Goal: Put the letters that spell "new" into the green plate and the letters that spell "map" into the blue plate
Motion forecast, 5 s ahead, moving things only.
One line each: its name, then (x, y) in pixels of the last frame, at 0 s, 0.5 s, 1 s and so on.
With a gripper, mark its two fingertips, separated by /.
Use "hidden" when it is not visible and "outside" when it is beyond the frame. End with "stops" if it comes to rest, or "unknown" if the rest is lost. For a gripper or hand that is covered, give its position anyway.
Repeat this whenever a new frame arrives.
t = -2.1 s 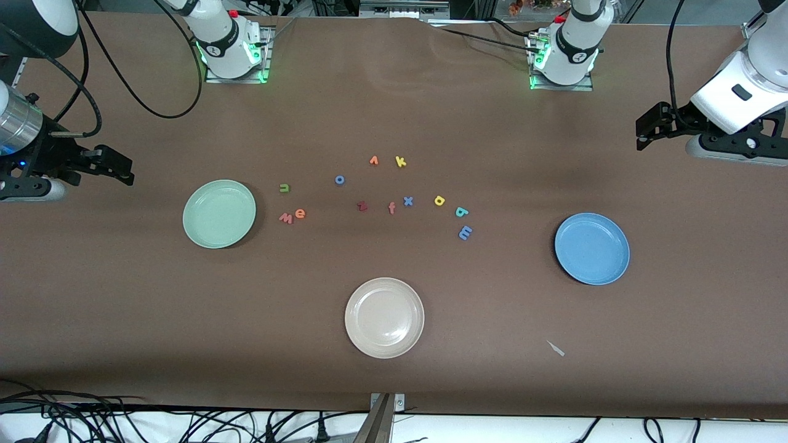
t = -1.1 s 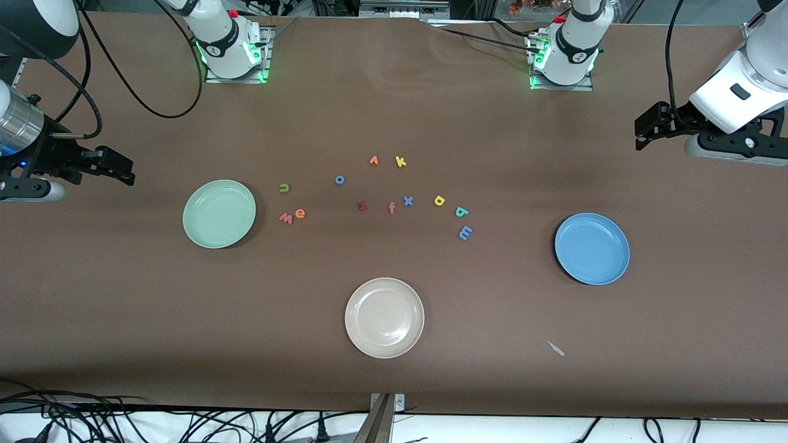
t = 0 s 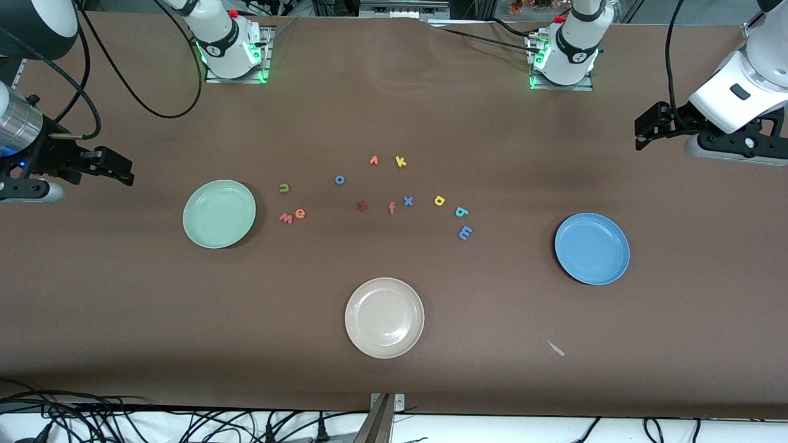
robot's left gripper: (638, 146)/(691, 152) (638, 146)/(691, 152) (638, 146)/(691, 152) (638, 146)/(691, 152) (638, 146)/(691, 152) (638, 146)/(691, 152) (638, 146)/(691, 152) (638, 146)/(691, 152) (638, 146)/(690, 152) (631, 148)/(682, 155) (573, 149)/(618, 161)

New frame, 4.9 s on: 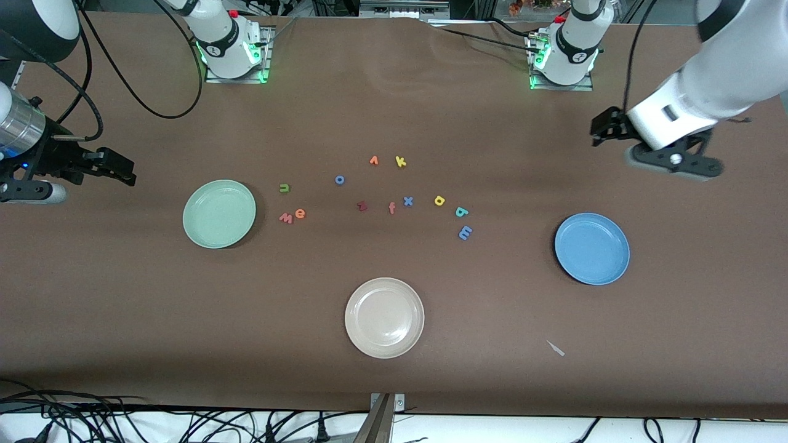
robot's left gripper: (593, 143)/(640, 153) (492, 209)/(526, 223) (450, 212)/(480, 228) (451, 213)/(480, 228) (448, 217)/(477, 232) (447, 221)/(474, 235) (458, 228)/(467, 233) (474, 228)/(482, 233) (559, 223)/(569, 227) (576, 223)/(587, 226) (538, 213)/(568, 225)
robot's right gripper: (83, 180)/(131, 181) (75, 181)/(120, 184) (112, 191)/(154, 191) (157, 202)/(198, 200) (217, 197)/(253, 197) (242, 187)/(274, 187) (259, 187)/(290, 188) (267, 187)/(297, 187) (271, 187)/(295, 187) (276, 187)/(292, 187) (280, 188)/(289, 188)

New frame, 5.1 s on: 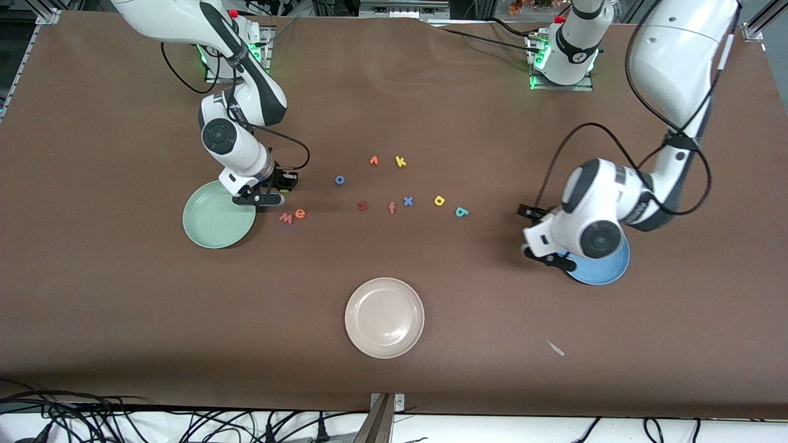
red letter w: (286, 218) (286, 218) (286, 218) (286, 218) (286, 218) (286, 218) (286, 218) (266, 220) (232, 222) stops
teal letter p: (462, 212) (462, 212) hidden hidden hidden hidden hidden hidden (508, 252) hidden hidden
robot's left gripper: (523, 210)/(555, 220) (466, 206)/(498, 200) (437, 214)/(464, 199) (446, 218)/(471, 202) (448, 215)/(468, 202) (454, 212)/(461, 208) (459, 213)/(466, 208) (505, 220)/(512, 218) (530, 224)/(541, 222) (498, 232)/(533, 234) (493, 247)/(525, 251)
robot's right gripper: (280, 188)/(289, 188) (253, 189)/(263, 188) (210, 200)/(234, 196) (255, 201)/(280, 201) (276, 211)/(299, 212) (273, 219)/(295, 221) (278, 221)/(293, 222) (259, 217)/(273, 217) (217, 213)/(241, 212) (259, 207)/(286, 211) (290, 205)/(313, 209)

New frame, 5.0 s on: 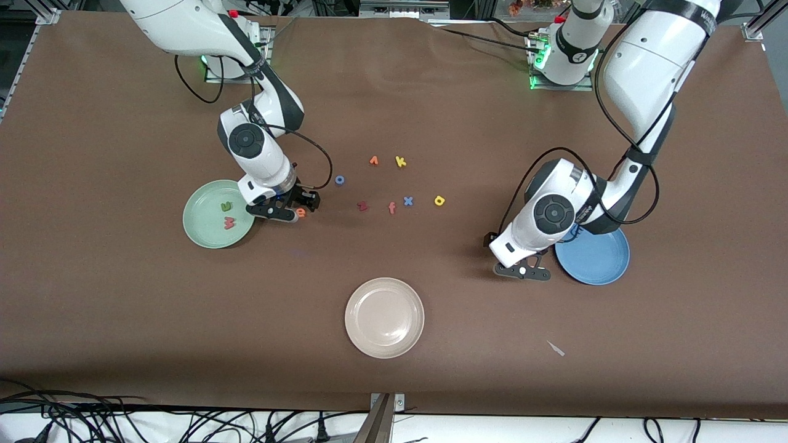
orange letter e: (300, 213) (300, 213) (300, 214) (284, 216) (237, 218) (211, 218) stops
robot's left gripper: (493, 247)/(524, 251) (495, 246)/(520, 250) (502, 250)/(512, 251) (520, 247)/(531, 249) (605, 238)/(616, 241) (600, 232)/(614, 237) (555, 214)/(588, 227) (475, 194)/(511, 198) (425, 190)/(458, 185) (418, 194)/(447, 184) (426, 208)/(452, 195)
robot's right gripper: (290, 205)/(312, 209) (292, 208)/(311, 211) (297, 211)/(306, 212) (290, 213)/(299, 214) (219, 212)/(229, 212) (175, 186)/(211, 186) (132, 169)/(176, 171) (76, 139)/(122, 140) (73, 141)/(119, 140) (54, 143)/(105, 144) (56, 159)/(106, 160)

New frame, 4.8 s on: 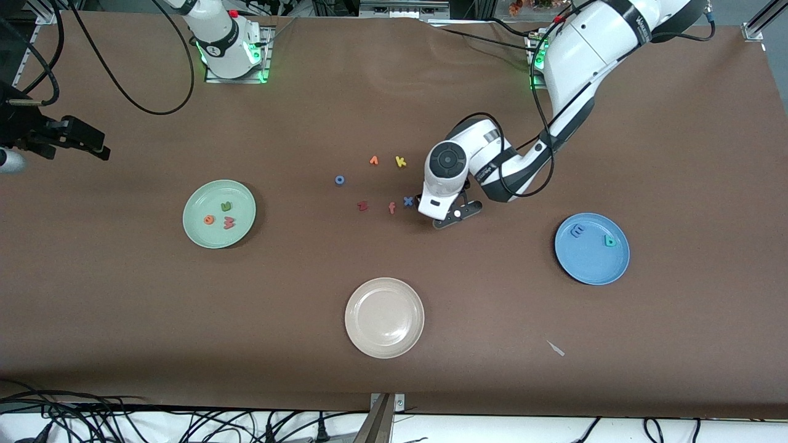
robot's left gripper: (425, 204)/(453, 191) (427, 206)/(449, 193) (432, 205)/(444, 198) (436, 205)/(444, 200) (467, 209)/(477, 205) (533, 223)/(546, 223) (589, 241)/(601, 243) (570, 253)/(587, 256) (568, 253)/(600, 260) (583, 253)/(618, 261) (610, 240)/(653, 244)
robot's right gripper: (57, 154)/(106, 155) (58, 161)/(108, 162) (65, 167)/(113, 168) (65, 167)/(114, 168) stops

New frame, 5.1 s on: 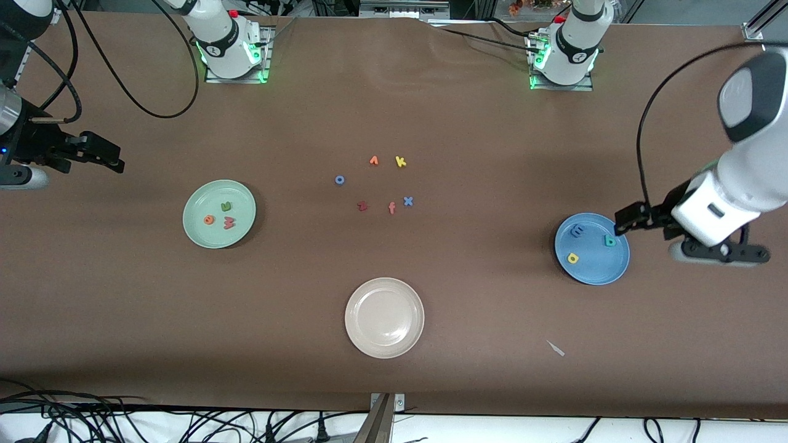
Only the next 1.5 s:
robot's left gripper: (617, 231)/(662, 234) (641, 170)/(690, 172) (641, 160)/(690, 161) (642, 160)/(692, 162)

